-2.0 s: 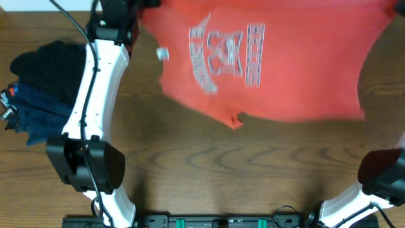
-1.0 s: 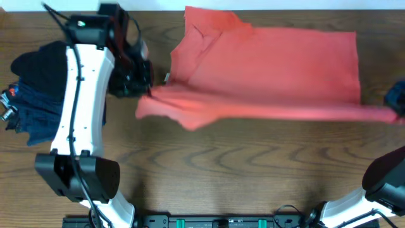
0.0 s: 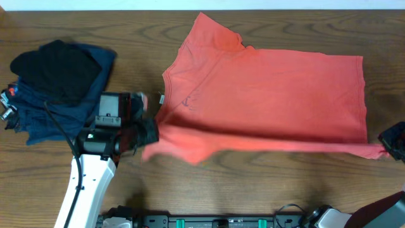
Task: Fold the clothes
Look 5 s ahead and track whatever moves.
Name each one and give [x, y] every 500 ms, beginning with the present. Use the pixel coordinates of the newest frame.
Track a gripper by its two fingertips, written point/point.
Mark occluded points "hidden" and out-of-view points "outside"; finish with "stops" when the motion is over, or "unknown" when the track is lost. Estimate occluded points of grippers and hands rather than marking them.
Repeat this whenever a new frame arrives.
red t-shirt: [259, 99] [259, 93] [259, 91] [259, 91] [260, 92] [263, 101] [265, 118] [262, 127] stops
robot's left gripper: [156, 129]/[156, 129] [168, 91]/[168, 90] [172, 82]/[173, 82] [159, 86]/[179, 80] [156, 114]/[176, 108] [163, 128]/[166, 127] [156, 161]/[156, 160] [135, 150]/[164, 141] [148, 70]/[176, 67] [178, 63]/[202, 65] [196, 65]/[205, 67]
robot's right gripper: [392, 151]/[392, 151] [379, 120]/[379, 120] [366, 114]/[366, 114] [364, 114]/[375, 126] [352, 138]/[366, 152] [360, 150]/[360, 150] [367, 173]/[367, 173] [370, 138]/[390, 164] [361, 126]/[384, 153] [353, 128]/[376, 154] [352, 126]/[374, 152]

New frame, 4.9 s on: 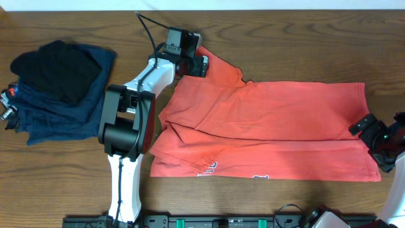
red t-shirt: [262, 127] [262, 127] [262, 128] [262, 128] [262, 128] [262, 129] [262, 141] [262, 150] stops
robot's left gripper: [191, 63]/[208, 66] [196, 67]/[197, 67] [189, 68]/[189, 68] [188, 71]/[189, 71] [188, 74]/[188, 74] [186, 78]/[187, 78] [174, 109]/[174, 108] [172, 129]/[173, 129] [167, 140]/[171, 140] [155, 140]/[176, 140] [160, 131]/[180, 130]
robot's right gripper: [351, 127]/[374, 153] [360, 120]/[377, 140] [352, 90]/[374, 107] [354, 78]/[374, 93] [354, 79]/[363, 86] [361, 94]/[361, 94] [390, 121]/[390, 121] [393, 135]/[393, 135] [388, 140]/[397, 146] [389, 144]/[403, 155] [361, 145]/[383, 161]

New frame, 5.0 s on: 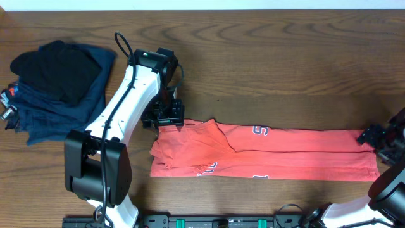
red t-shirt: [261, 152] [261, 152] [261, 152] [261, 152] [261, 152] [261, 152] [267, 130] [266, 126] [263, 125] stops
robot's left gripper: [160, 131]/[180, 130] [160, 131]/[180, 130] [160, 130]/[180, 130] [160, 130]/[179, 130] [165, 137]/[183, 137] [167, 146]/[184, 146] [180, 111]/[196, 111] [176, 113]/[192, 113] [155, 113]/[174, 107] [149, 111]/[170, 105] [149, 112]/[170, 105]
robot's right gripper: [361, 145]/[383, 161] [354, 147]/[372, 160] [353, 146]/[374, 160] [379, 140]/[402, 157] [372, 161]/[372, 161] [355, 162]/[355, 162] [357, 134]/[358, 136] [349, 122]/[356, 127] [372, 112]/[389, 120] [355, 122]/[377, 124] [354, 129]/[368, 130]

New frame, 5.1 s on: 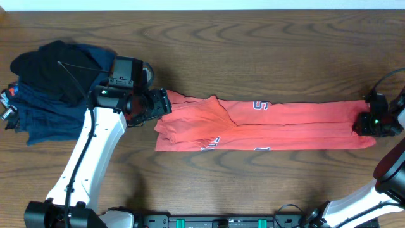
red t-shirt: [263, 125] [275, 124] [258, 125] [253, 125] [253, 125] [253, 125] [253, 125] [253, 125] [253, 126] [251, 129] [243, 133]
robot's right gripper: [355, 128]/[364, 129] [376, 121]/[376, 121] [328, 107]/[329, 107] [303, 108]/[303, 108] [301, 111]/[303, 110] [292, 114]/[304, 111] [293, 114]/[305, 113] [278, 125]/[293, 123] [286, 133]/[286, 133] [283, 140]/[283, 140] [271, 145]/[272, 145]

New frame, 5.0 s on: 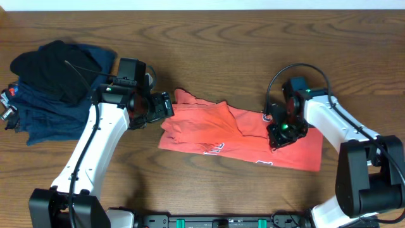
red t-shirt: [242, 133] [235, 137] [235, 139] [235, 139] [235, 140] [236, 140] [232, 135] [230, 128] [231, 120] [226, 117] [216, 112]
robot's left gripper: [148, 118]/[172, 110] [148, 118]/[172, 110] [148, 118]/[172, 110] [149, 115]/[173, 108] [155, 115]/[180, 114] [174, 122]/[175, 122] [168, 107]/[169, 107] [166, 117]/[167, 117] [170, 108]/[171, 108] [143, 94]/[144, 93] [195, 80]/[196, 80]
robot's right gripper: [270, 147]/[271, 146] [260, 157]/[261, 157] [252, 159]/[261, 157] [256, 145]/[274, 141] [267, 134]/[298, 134] [271, 146]/[300, 151] [280, 143]/[293, 146] [278, 115]/[290, 117] [281, 100]/[297, 102] [316, 98]/[340, 103] [321, 105]/[346, 110]

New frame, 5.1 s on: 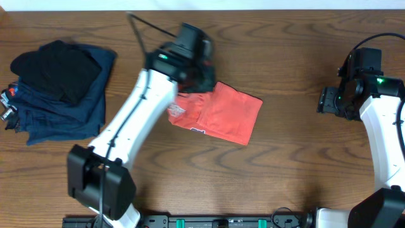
red t-shirt: [215, 111] [220, 114] [224, 115] [224, 115] [224, 115] [230, 116] [244, 120] [242, 123] [240, 126] [238, 124] [235, 121]
robot's left gripper: [210, 84]/[211, 84] [234, 101]/[235, 101] [225, 96]/[243, 100] [160, 79]/[178, 75] [165, 92]/[182, 88] [180, 99]/[197, 97] [203, 86]/[220, 87] [200, 115]/[212, 117] [192, 120]/[208, 119] [203, 88]/[226, 98] [208, 117]/[226, 122]
robot's right gripper: [321, 106]/[346, 111] [321, 107]/[346, 112] [310, 104]/[333, 109] [245, 103]/[264, 98] [218, 111]/[228, 109] [260, 125]/[260, 125] [283, 133]/[283, 133] [281, 118]/[282, 118] [291, 118]/[292, 118] [269, 126]/[272, 126] [259, 113]/[263, 113]

